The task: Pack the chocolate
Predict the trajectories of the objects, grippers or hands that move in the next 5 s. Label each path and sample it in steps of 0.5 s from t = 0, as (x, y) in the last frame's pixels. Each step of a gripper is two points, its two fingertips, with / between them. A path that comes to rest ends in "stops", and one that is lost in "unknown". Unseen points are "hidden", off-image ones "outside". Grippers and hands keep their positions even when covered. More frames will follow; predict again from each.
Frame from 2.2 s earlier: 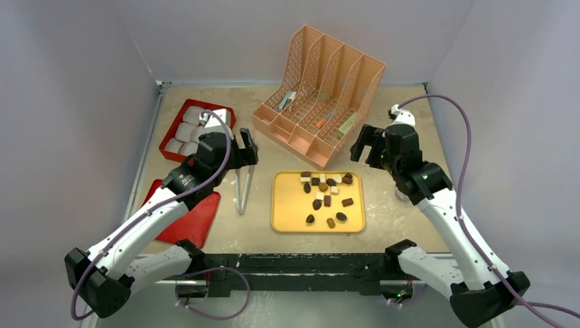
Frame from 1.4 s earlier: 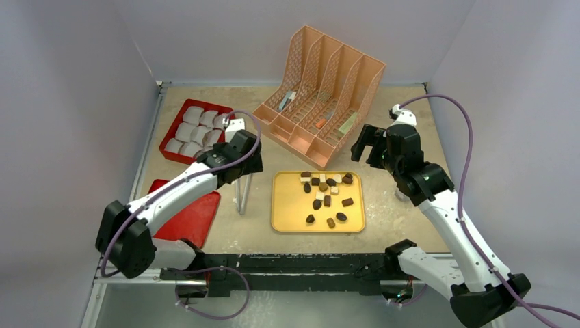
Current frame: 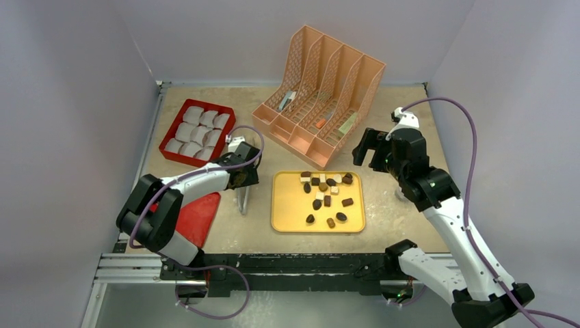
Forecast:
metal tongs: (244, 179) (244, 179) (244, 179) (244, 179) (242, 161) (239, 161) (260, 175) (279, 197) (289, 218) (287, 224) (284, 227)
robot's left gripper: (237, 182)/(251, 179) (236, 180)/(250, 177) (236, 180)/(251, 178) (238, 181)/(250, 180) (240, 169)/(252, 168) (235, 169)/(246, 170) (259, 179)/(268, 182) (277, 195)/(285, 199) (286, 220)/(293, 225) (281, 224)/(289, 230) (280, 228)/(287, 233)

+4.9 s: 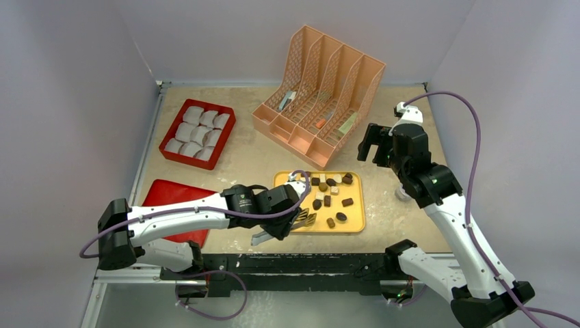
metal tongs: (285, 228) (282, 221) (282, 202) (261, 162) (226, 130) (209, 120) (214, 121) (214, 122) (214, 123) (221, 125) (251, 151)
dark teardrop chocolate: (310, 218) (304, 206) hidden hidden hidden hidden hidden hidden hidden hidden hidden
robot's left gripper: (280, 228)/(287, 233) (279, 222)/(286, 227) (280, 201)/(288, 205) (258, 161)/(266, 161) (218, 135)/(226, 132) (216, 128)/(223, 125) (217, 133)/(224, 130) (217, 133)/(223, 131) (215, 137)/(223, 134) (214, 130)/(222, 127) (252, 147)/(260, 148)

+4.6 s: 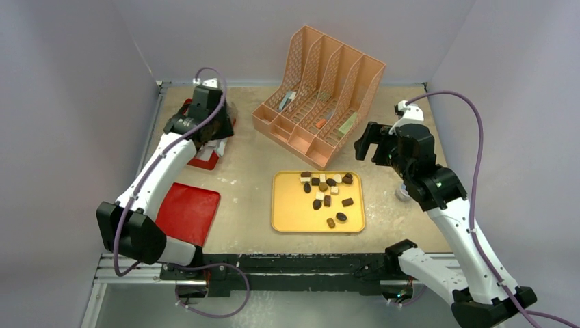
metal tongs: (223, 125) (261, 161) (284, 189) (292, 200) (292, 201) (292, 205) (293, 207) (292, 207) (290, 203) (278, 181) (246, 135)
robot's left gripper: (223, 132)/(232, 130) (261, 156)/(270, 158) (283, 194)/(290, 198) (286, 200)/(294, 204) (285, 201)/(294, 205) (286, 206)/(294, 210) (286, 207)/(294, 211) (286, 207)/(294, 211) (283, 204)/(291, 207) (276, 183)/(285, 185) (238, 128)/(246, 127)

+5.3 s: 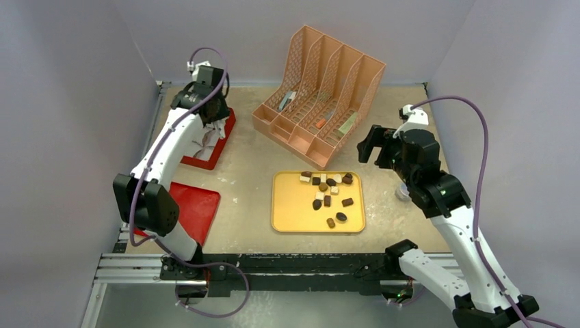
metal tongs: (217, 111) (201, 109) (203, 114) (203, 114) (202, 112) (218, 121) (250, 148) (271, 172) (285, 190) (289, 193) (291, 193)
robot's left gripper: (214, 116)/(222, 113) (201, 121)/(208, 118) (203, 129)/(210, 126) (204, 129)/(212, 126) (201, 126)/(210, 123) (215, 122)/(224, 119) (246, 146)/(255, 147) (274, 184)/(283, 188) (278, 192)/(287, 196) (283, 194)/(293, 198) (283, 195)/(293, 199)

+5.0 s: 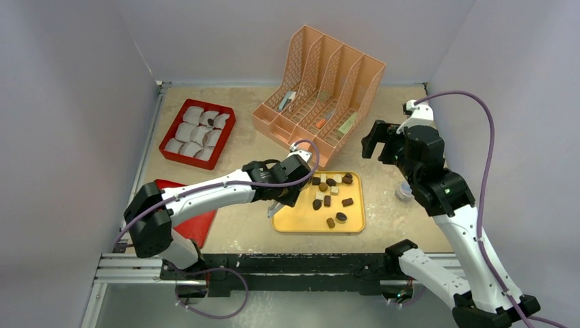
metal tongs: (291, 193) (289, 192) (286, 189) (257, 154) (226, 123) (197, 109) (191, 108) (191, 108) (191, 108) (198, 109) (231, 117)
robot's left gripper: (283, 195)/(293, 199) (283, 194)/(292, 198) (280, 188)/(289, 191) (261, 164)/(271, 166) (220, 127)/(229, 125) (190, 122)/(198, 119) (190, 121)/(198, 118) (190, 122)/(199, 118) (190, 122)/(199, 118) (192, 120)/(201, 115) (230, 122)/(240, 120)

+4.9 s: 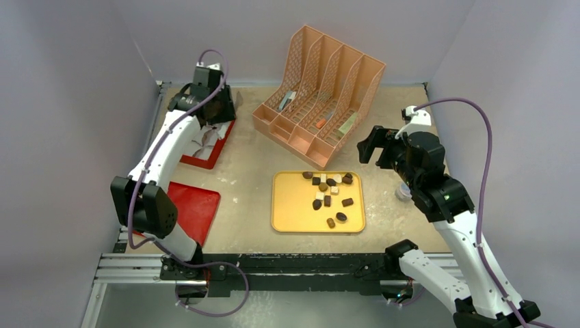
metal tongs: (227, 113) (252, 144) (277, 175) (290, 188) (293, 191) (286, 181) (275, 165) (229, 137) (197, 128) (200, 131) (204, 134)
robot's left gripper: (224, 118)/(234, 116) (257, 144)/(267, 147) (276, 179)/(285, 184) (284, 187)/(293, 193) (288, 191)/(295, 194) (285, 186)/(292, 189) (270, 170)/(279, 172) (227, 141)/(235, 140) (198, 141)/(206, 138) (203, 150)/(211, 148) (206, 150)/(214, 147)

